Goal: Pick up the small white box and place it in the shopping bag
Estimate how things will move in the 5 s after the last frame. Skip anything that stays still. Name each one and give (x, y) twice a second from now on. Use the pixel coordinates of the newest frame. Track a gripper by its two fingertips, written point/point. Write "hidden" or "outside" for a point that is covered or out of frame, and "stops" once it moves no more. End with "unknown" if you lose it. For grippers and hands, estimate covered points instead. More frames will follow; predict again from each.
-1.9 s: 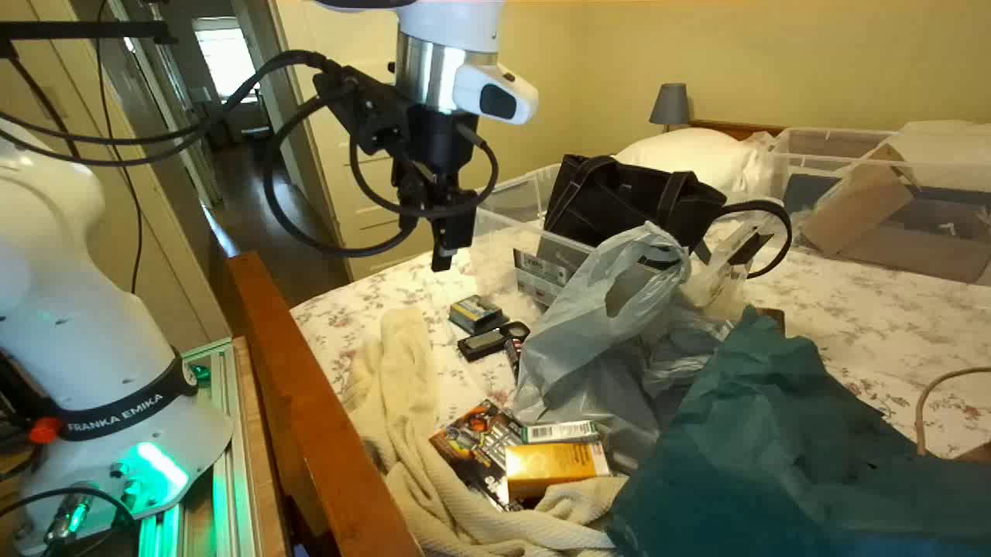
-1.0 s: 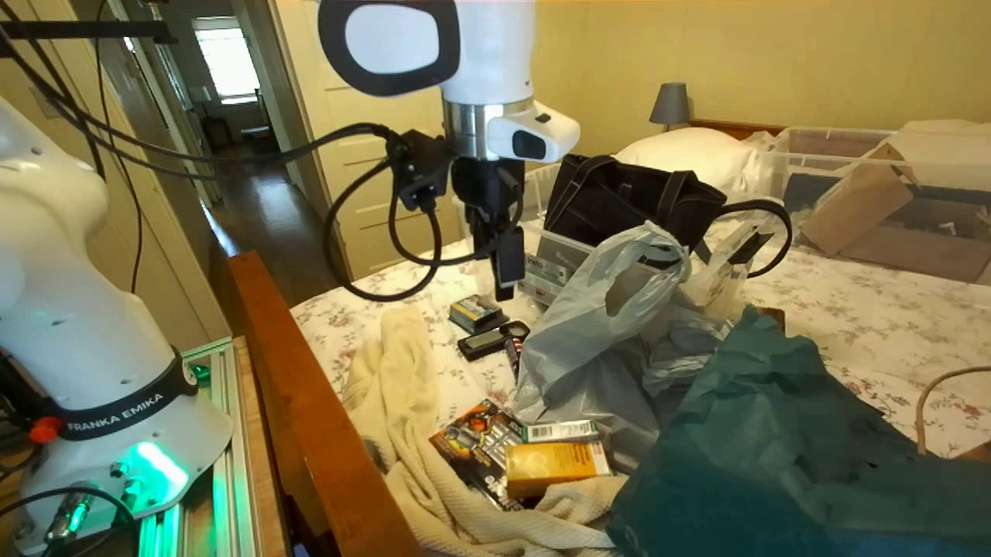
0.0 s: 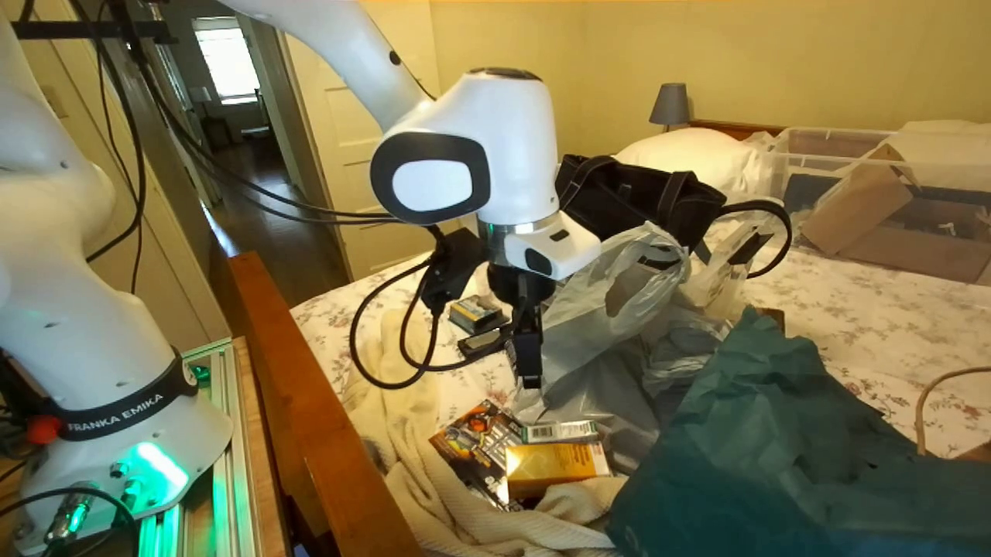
small white box: (564, 438) (564, 438) (564, 438) (564, 438) (565, 437) (568, 438) (574, 441) (579, 414) (584, 358) (582, 293) (574, 248)
gripper: (532, 386)/(531, 342) (533, 421)/(536, 375) (548, 444)/(555, 396) (562, 444)/(566, 417) (569, 439)/(570, 430) (575, 437)/(576, 434) (584, 441)/(584, 438) (587, 416)/(587, 413) (588, 355)/(587, 353) (583, 290)/(581, 288) (579, 243)/(577, 242)

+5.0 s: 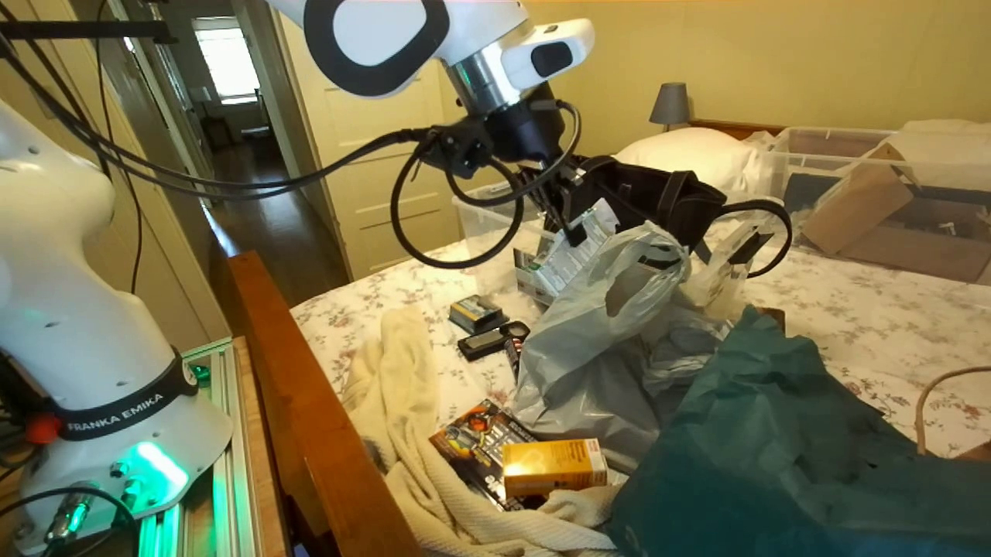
small white box: (574, 248) (574, 246) (576, 199) (566, 131) (570, 130) (558, 142) (562, 152) (572, 167) (586, 181) (595, 192) (599, 201)
gripper: (579, 243)/(577, 242) (579, 242)/(577, 241) (581, 194)/(579, 194) (568, 137)/(565, 138) (571, 126)/(569, 126) (562, 135)/(559, 135) (560, 140)/(558, 140) (573, 158)/(571, 158) (591, 170)/(588, 170) (596, 180)/(594, 180) (599, 193)/(597, 193)

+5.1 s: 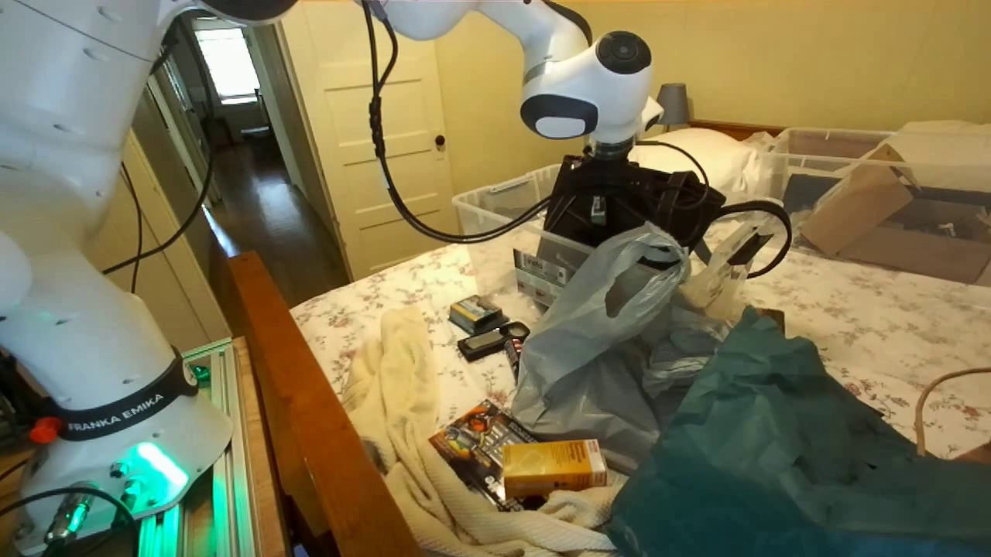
small white box: (599, 203) (603, 204) (616, 206) (624, 206) (626, 206) (625, 209) (624, 213) (622, 223) (614, 224) (606, 222) (600, 218)
gripper: (600, 195)/(598, 195) (613, 199)/(597, 199) (635, 196)/(596, 195) (645, 195)/(602, 195) (671, 193)/(625, 196) (652, 215)/(607, 215) (646, 221)/(602, 218) (641, 234)/(599, 229) (631, 242)/(591, 231) (618, 241)/(582, 226) (603, 234)/(571, 216)

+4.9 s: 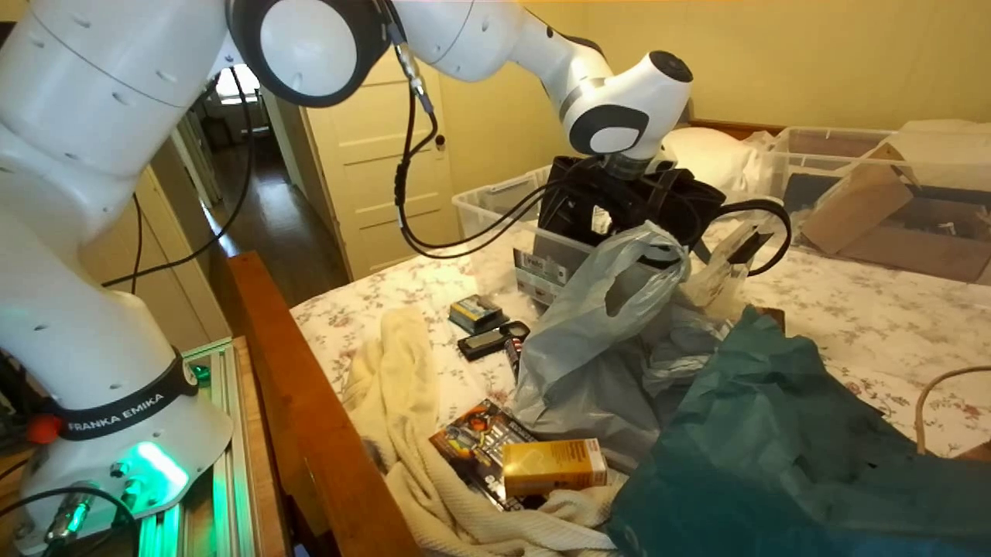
small white box: (601, 218) (601, 215) (612, 209) (614, 211) (613, 214) (613, 217) (613, 221) (614, 223) stops
gripper: (607, 237)/(574, 219) (602, 233)/(569, 213) (631, 202)/(593, 185) (637, 221)/(594, 212) (638, 225)/(594, 224) (632, 226)/(590, 231) (625, 230)/(588, 241) (612, 242)/(581, 253) (607, 246)/(589, 253) stops

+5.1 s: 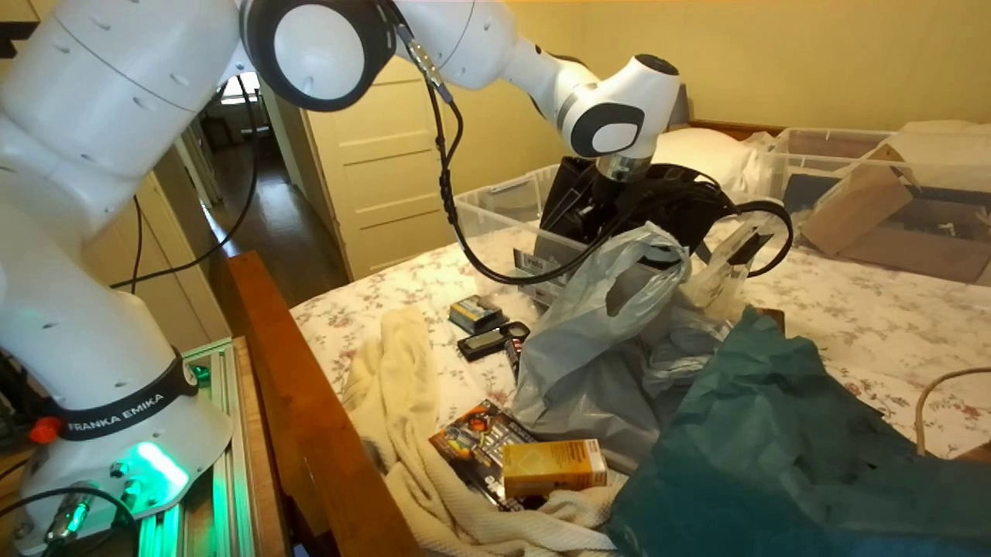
small white box: (621, 227) (639, 224) (658, 216) (654, 217) (653, 221) (653, 221) (653, 221) (653, 223) hidden hidden hidden
black fabric bag: (632, 218) (643, 220) (659, 226) (652, 223) stops
gripper: (603, 242)/(587, 247) (611, 238)/(609, 239) (628, 223)/(626, 224) (623, 216)/(614, 220) (651, 181)/(617, 197) (645, 184)/(599, 197) (644, 191)/(606, 195) (646, 196)/(634, 196) (659, 198)/(659, 198) (670, 203)/(669, 203) (661, 217)/(661, 217)

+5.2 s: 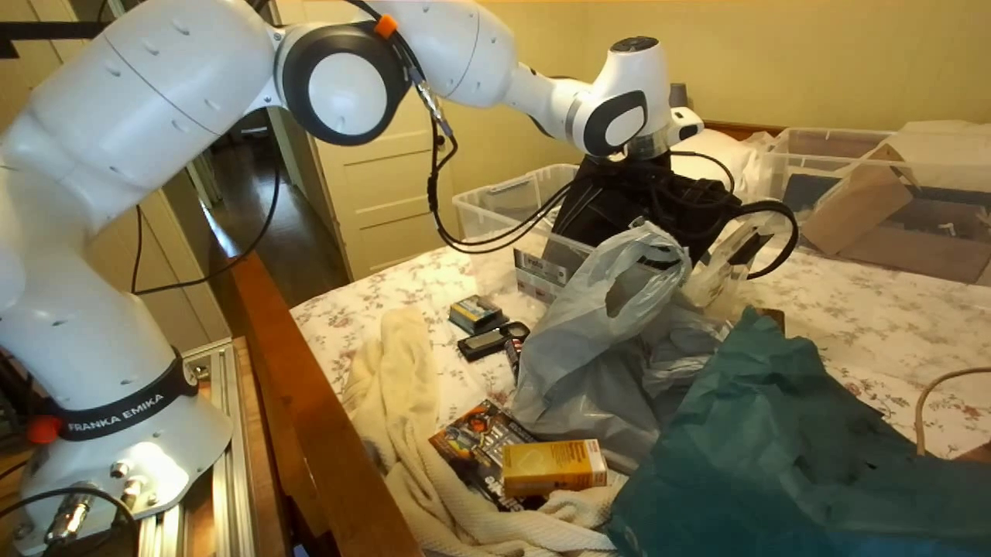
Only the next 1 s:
gripper: (656, 222)/(656, 222) (676, 205)/(667, 205) (681, 187)/(646, 188)

